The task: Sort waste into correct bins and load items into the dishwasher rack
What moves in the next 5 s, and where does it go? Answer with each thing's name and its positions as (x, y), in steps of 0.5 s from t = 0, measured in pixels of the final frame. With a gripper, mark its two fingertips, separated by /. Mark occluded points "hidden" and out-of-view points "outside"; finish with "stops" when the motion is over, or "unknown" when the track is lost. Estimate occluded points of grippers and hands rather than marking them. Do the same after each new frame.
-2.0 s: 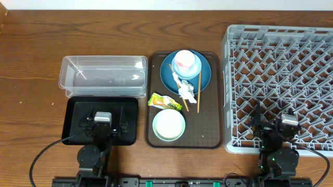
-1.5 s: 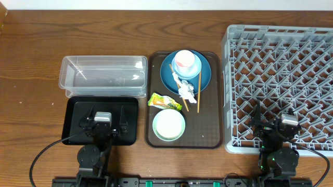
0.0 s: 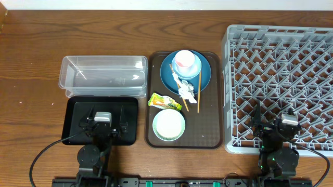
robot's left gripper: (96, 105)/(123, 107) (96, 105)/(123, 107) (96, 105)/(123, 107) (96, 105)/(123, 107) (96, 105)/(123, 107) (96, 105)/(123, 107) (96, 105)/(123, 107) (98, 105)/(126, 108) (100, 90)/(130, 99) (126, 93)/(149, 97) (135, 103)/(147, 103)

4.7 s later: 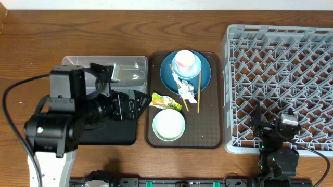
mint green bowl: (169, 125) (169, 125) (169, 125) (169, 125) (169, 125) hidden (169, 125) (169, 125) (166, 124) (152, 116) (134, 107)
white rice: (169, 125) (169, 125) (169, 125) (169, 125) (169, 125) hidden (169, 125) (169, 125) (166, 124) (152, 117) (133, 109)
robot's left gripper: (130, 97)/(152, 100) (137, 107)/(139, 107) (140, 113)/(141, 113) (173, 127)/(174, 127) (182, 126)/(190, 128) (185, 124)/(194, 126) (184, 127)/(193, 129) (184, 128)/(191, 130) (184, 128)/(184, 128) (182, 125)/(182, 125) (148, 108)/(148, 109)

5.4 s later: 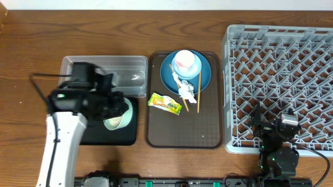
mint green bowl: (117, 114) (111, 112) (108, 108) (105, 105) (115, 105) (120, 106) (122, 108) (121, 108) (121, 113) (124, 120) (130, 123)
white rice: (114, 116) (105, 121) (102, 124) (98, 127) stops
robot's left gripper: (127, 107)/(128, 107) (110, 104)/(110, 104) (97, 102)/(97, 102) (96, 99)/(95, 98) (110, 98)/(110, 98) (112, 99)/(112, 99) (114, 101)/(113, 100) (112, 100)/(112, 100) (112, 102)/(112, 102) (117, 112)/(117, 112) (129, 120)/(130, 120)

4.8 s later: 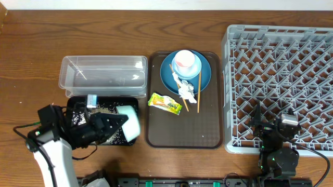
mint green bowl: (129, 123) (133, 123) (158, 127) (177, 131) (185, 135) (195, 133) (199, 129) stops
robot's left gripper: (126, 117)/(126, 117) (137, 118)/(137, 118) (165, 122)/(166, 122) (193, 132)/(194, 132) (199, 135)/(199, 135) (197, 135)/(202, 136) (191, 132)/(201, 134) (176, 121)/(188, 122) (152, 108)/(171, 106) (139, 103)/(164, 99) (151, 107)/(168, 101)

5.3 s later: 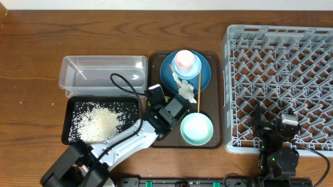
yellow-green snack wrapper: (164, 103) (164, 103) (164, 103) (167, 101) (168, 99) (160, 89) (133, 70) (108, 62) (110, 71) (116, 78) (116, 78)
robot's left gripper: (157, 108)/(171, 102) (159, 109)/(172, 104) (161, 110)/(173, 105) (166, 109)/(171, 107) (167, 109)/(168, 109) (166, 96)/(166, 96) (127, 82)/(127, 82) (103, 71)/(103, 70) (106, 72)/(109, 69) (107, 72)/(116, 66) (149, 74)/(161, 71)

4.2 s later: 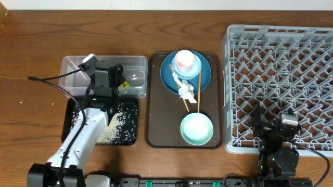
robot's left gripper: (104, 74)/(112, 67) (123, 68)/(134, 63) (161, 77)/(174, 76) (177, 84)/(191, 84) (176, 86)/(190, 86) (181, 88)/(195, 89) (181, 88)/(195, 89) (181, 88)/(195, 88) (181, 88)/(195, 88) (181, 88)/(195, 89) (185, 88)/(192, 89)

